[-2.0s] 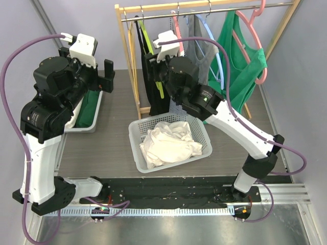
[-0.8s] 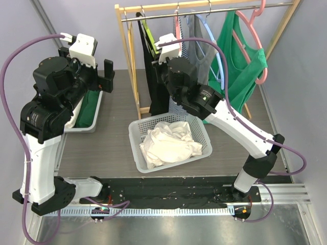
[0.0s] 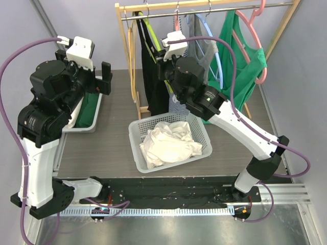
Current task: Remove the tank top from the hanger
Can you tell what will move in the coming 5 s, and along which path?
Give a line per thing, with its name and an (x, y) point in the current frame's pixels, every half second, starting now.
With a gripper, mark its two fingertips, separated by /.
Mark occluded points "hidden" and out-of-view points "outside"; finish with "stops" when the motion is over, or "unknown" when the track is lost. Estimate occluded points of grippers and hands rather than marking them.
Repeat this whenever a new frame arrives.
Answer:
black tank top: (156, 77) (166, 82) (176, 87) (214, 88) (239, 91) (226, 90) (198, 88) (176, 96) (173, 117) (171, 140) (172, 144)
lime green hanger: (157, 54) (173, 59) (189, 64) (236, 60) (268, 58) (247, 56) (216, 47) (190, 56) (181, 87) (177, 118) (177, 126)
blue and white striped tank top: (179, 74) (183, 73) (186, 71) (183, 73) (180, 74) stops
pink hanger with wavy bar: (179, 53) (184, 52) (189, 52) (186, 54) (183, 56) (180, 54) stops
robot's left gripper: (85, 65)/(111, 72) (87, 64)/(113, 72) (91, 63)/(117, 70) (104, 60)/(127, 66) (110, 58)/(131, 64) (114, 53)/(134, 60) (98, 69)/(121, 77) (96, 83)/(118, 93) (89, 84)/(112, 104) (129, 95)/(137, 120) (139, 100)/(141, 126)
robot's right gripper: (159, 57)/(161, 56) (181, 73)/(184, 72) (210, 83)/(212, 82) (280, 100)/(281, 97) (291, 105)/(292, 102) (276, 100)/(277, 97) (236, 73)/(237, 70) (222, 80)/(224, 77) (206, 117)/(207, 114) (197, 127)/(198, 125) (198, 132)/(199, 130)

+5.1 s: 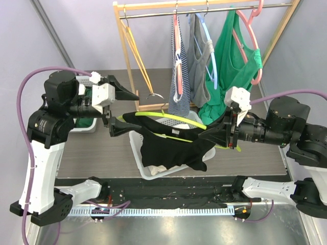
black tank top: (172, 144) (172, 143) (171, 139) (169, 132) (167, 124) (168, 119) (168, 120) (167, 121) (167, 122) (171, 122) (177, 121)
lime green hanger: (177, 127) (175, 125) (175, 121) (172, 110) (170, 93) (167, 87) (166, 90) (166, 92) (167, 93) (166, 96) (164, 101)
robot's left gripper: (140, 99)/(141, 125) (142, 107)/(142, 128) (143, 115)/(143, 116) (143, 99)/(144, 101) (139, 81)/(140, 83) (133, 80)/(134, 82) (133, 88)/(134, 90) (133, 88)/(134, 90) (133, 88)/(134, 90) (132, 90)/(133, 92) (132, 93)/(133, 95)
robot's right gripper: (197, 133)/(198, 130) (197, 131)/(198, 128) (201, 128)/(202, 125) (195, 109)/(213, 95) (220, 107)/(239, 97) (199, 108)/(213, 100) (199, 97)/(212, 90) (199, 96)/(210, 91) (199, 98)/(204, 95) (209, 97)/(209, 97) (232, 91)/(232, 91)

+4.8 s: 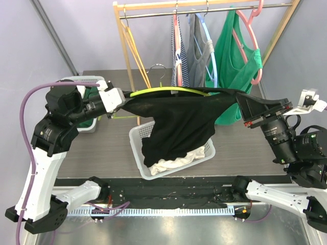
black tank top: (179, 120) (174, 122) (173, 124) (165, 125) (162, 127) (161, 133) (160, 140) (160, 140) (160, 138) (161, 134) (165, 128)
lime green hanger: (165, 101) (164, 101) (163, 99) (162, 96) (178, 80) (182, 94) (180, 118) (180, 118) (181, 117) (190, 112) (194, 98)
robot's left gripper: (133, 93)/(134, 95) (130, 93)/(131, 95) (128, 92)/(129, 95) (127, 90)/(128, 93) (148, 71)/(149, 74) (153, 86)/(153, 89) (153, 98)/(153, 101) (153, 98)/(153, 100) (154, 95)/(154, 99) (147, 71)/(152, 101) (133, 85)/(147, 104)
robot's right gripper: (235, 91)/(235, 91) (235, 95)/(235, 95) (236, 99)/(236, 99) (223, 105)/(226, 105) (226, 109)/(242, 105) (240, 112)/(253, 98) (206, 122)/(216, 106) (212, 126)/(217, 118) (212, 126)/(214, 125) (220, 122)/(222, 120) (221, 110)/(223, 108)

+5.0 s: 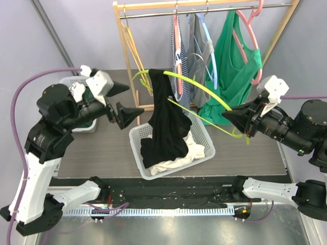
black tank top: (165, 128) (165, 128) (165, 127) (165, 126) (161, 121) (160, 122) (162, 140) (162, 145) (162, 151) (163, 149) (163, 146)
lime green hanger: (193, 99) (197, 98) (197, 98) (199, 98) (200, 104) (232, 99) (230, 101) (227, 97) (223, 93) (223, 86) (221, 77)
blue and white striped tank top: (179, 74) (179, 74) (179, 74) (179, 74) (179, 74) (179, 74) (179, 74) (179, 74) (178, 74) (181, 70) (183, 66)
pink hanger with wavy bar: (178, 54) (178, 54) (178, 54) (178, 54) (178, 54) (178, 54) (178, 53) (180, 52) (181, 51) (183, 47) (185, 44)
robot's left gripper: (132, 87)/(146, 107) (151, 86)/(164, 101) (161, 83)/(167, 88) (164, 84)/(164, 84) (150, 68)/(150, 68) (150, 59)/(150, 59) (174, 117)/(174, 118) (169, 131)/(172, 147) (163, 140)/(165, 152) (157, 136)/(160, 153) (161, 105)/(169, 125)
robot's right gripper: (222, 110)/(224, 108) (227, 111)/(229, 109) (227, 112)/(229, 109) (229, 112)/(231, 110) (232, 117)/(234, 115) (270, 122)/(272, 120) (258, 118)/(260, 116) (241, 107)/(244, 105) (246, 106)/(248, 104) (255, 107)/(258, 106) (240, 92)/(243, 91)

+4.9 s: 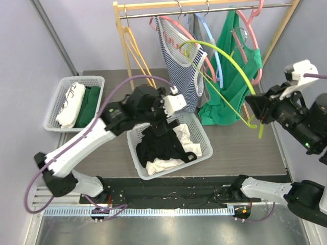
lime green hanger: (225, 79) (203, 69) (181, 58) (164, 55) (157, 52) (159, 50) (160, 49) (153, 50) stops
blue and white striped tank top: (183, 65) (181, 69) (180, 72) stops
pink hanger with wavy bar: (185, 44) (184, 48) (182, 51) stops
robot's left gripper: (164, 106)/(172, 126) (142, 100)/(153, 124) (136, 95)/(150, 117) (131, 91)/(147, 112) (128, 92)/(144, 113) (128, 94)/(144, 114) (130, 94)/(146, 114) (132, 95)/(148, 115) (135, 84)/(153, 103) (135, 84)/(154, 102) (141, 84)/(159, 101)
robot's right gripper: (246, 95)/(248, 94) (201, 85)/(204, 84) (185, 73)/(188, 72) (176, 64)/(179, 63) (159, 64)/(162, 63) (165, 56)/(168, 55) (165, 55)/(168, 54) (158, 58)/(160, 57) (169, 59)/(185, 55) (192, 46)/(209, 44) (180, 54)/(194, 51)

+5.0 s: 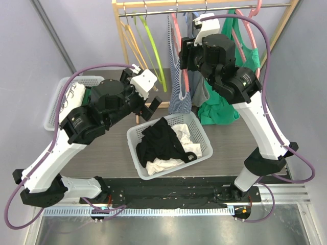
lime green hanger: (152, 50) (154, 50) (153, 51) (152, 52) (152, 52) (152, 52) (150, 52) (149, 52) (147, 52) (145, 51) (144, 50)
blue and white striped tank top: (179, 73) (180, 73) (182, 72) (182, 71) (189, 73) (199, 73) (212, 67) (211, 73) (196, 90) (183, 107) (180, 123)
pink hanger with wavy bar: (181, 51) (183, 50) (189, 46) (193, 43) (199, 49) (212, 52) (239, 39) (240, 38) (208, 59) (184, 85) (175, 107)
robot's left gripper: (141, 84)/(159, 101) (143, 83)/(161, 99) (144, 80)/(162, 96) (145, 79)/(163, 95) (146, 78)/(164, 94) (147, 76)/(166, 93) (147, 76)/(166, 93) (148, 77)/(166, 93) (148, 79)/(165, 98) (137, 78)/(153, 103) (141, 90)/(150, 119)
robot's right gripper: (180, 54)/(194, 51) (182, 64)/(184, 63) (193, 63)/(195, 63) (194, 57)/(196, 56) (203, 76)/(206, 75) (221, 80)/(223, 79) (244, 73)/(246, 71) (246, 75)/(249, 73) (225, 90)/(227, 87) (209, 106)/(211, 103) (204, 121)/(205, 118)

